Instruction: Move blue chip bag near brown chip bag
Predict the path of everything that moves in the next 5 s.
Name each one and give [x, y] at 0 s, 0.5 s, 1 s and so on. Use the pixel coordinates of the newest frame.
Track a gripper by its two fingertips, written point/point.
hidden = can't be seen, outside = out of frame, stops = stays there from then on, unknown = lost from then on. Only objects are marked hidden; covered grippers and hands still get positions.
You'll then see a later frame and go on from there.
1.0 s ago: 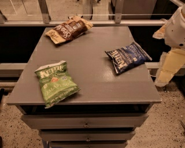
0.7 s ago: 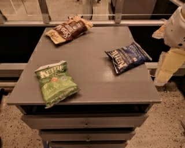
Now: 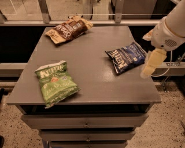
blue chip bag: [128, 57] [128, 57] [127, 55] [126, 52] [125, 47] [126, 42] [125, 44] [113, 37] [101, 30] [92, 31] [86, 30]
robot gripper: [144, 76]/[143, 38] [135, 73]/[138, 40] [130, 67]/[133, 43] [128, 60]/[130, 45] [129, 52]/[130, 44] [130, 47]/[131, 40] [128, 48]/[129, 41] [117, 41]/[118, 34] [106, 34]/[106, 28] [97, 34]/[97, 28] [90, 34]/[90, 27]

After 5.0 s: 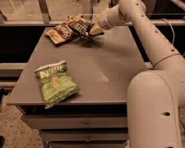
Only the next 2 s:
blue chip bag: [86, 30] [85, 29] [86, 34] stops
robot gripper: [90, 34]/[90, 27] [89, 33]/[90, 21] [88, 40]/[93, 10] [96, 39]/[102, 8] [114, 36]/[119, 5]

